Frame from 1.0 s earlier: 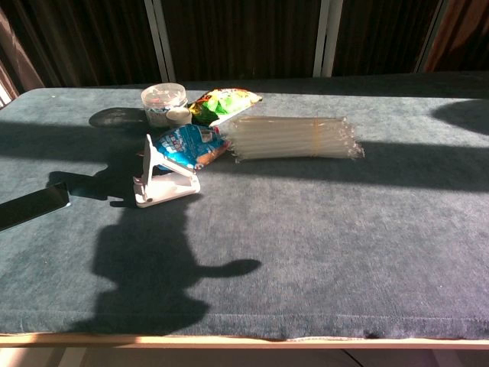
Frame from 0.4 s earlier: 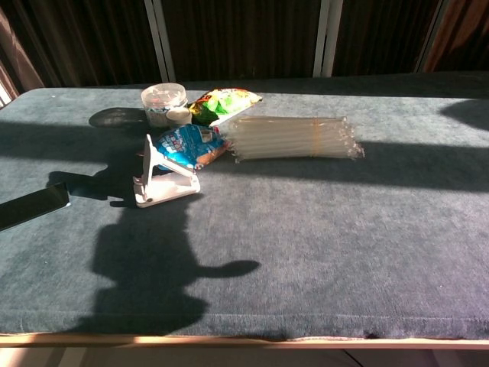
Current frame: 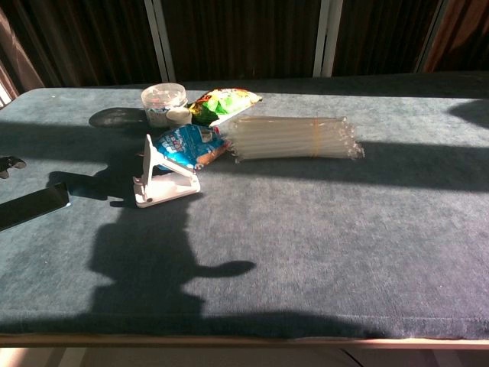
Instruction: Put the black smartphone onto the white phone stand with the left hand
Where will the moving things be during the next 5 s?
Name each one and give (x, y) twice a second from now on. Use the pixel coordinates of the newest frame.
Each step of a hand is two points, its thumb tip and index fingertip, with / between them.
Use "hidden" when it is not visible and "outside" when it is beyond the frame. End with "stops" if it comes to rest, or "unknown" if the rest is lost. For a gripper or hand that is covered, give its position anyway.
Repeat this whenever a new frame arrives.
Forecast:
black smartphone: (28, 208) (28, 208) (28, 208) (26, 208) (18, 207) (19, 206) (37, 203) (23, 151) (31, 101) (91, 109) (123, 118)
left robot hand: (0, 223)/(24, 164) (23, 229)/(48, 167) (28, 229)/(50, 173) (24, 228)/(44, 178) (15, 228)/(32, 186) (18, 226)/(35, 186) (38, 220)/(57, 182) (24, 175)/(43, 130) (32, 112)/(18, 61) (95, 119)/(88, 73) (129, 128)/(121, 84)

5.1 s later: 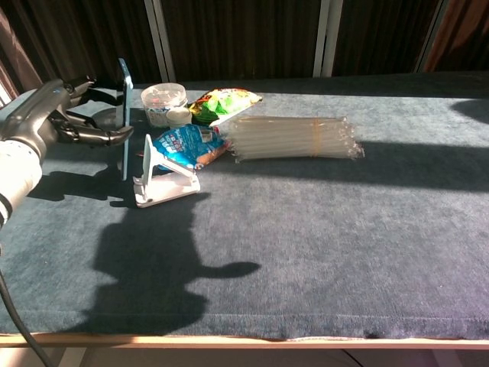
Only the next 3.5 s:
black smartphone: (125, 120) (136, 127) (142, 138) (141, 144) (146, 145) stops
left robot hand: (132, 130)/(122, 86) (143, 134)/(130, 92) (149, 144)/(138, 103) (148, 151)/(136, 112) (151, 156)/(144, 117) (152, 162)/(148, 125) (150, 158)/(130, 98) outside

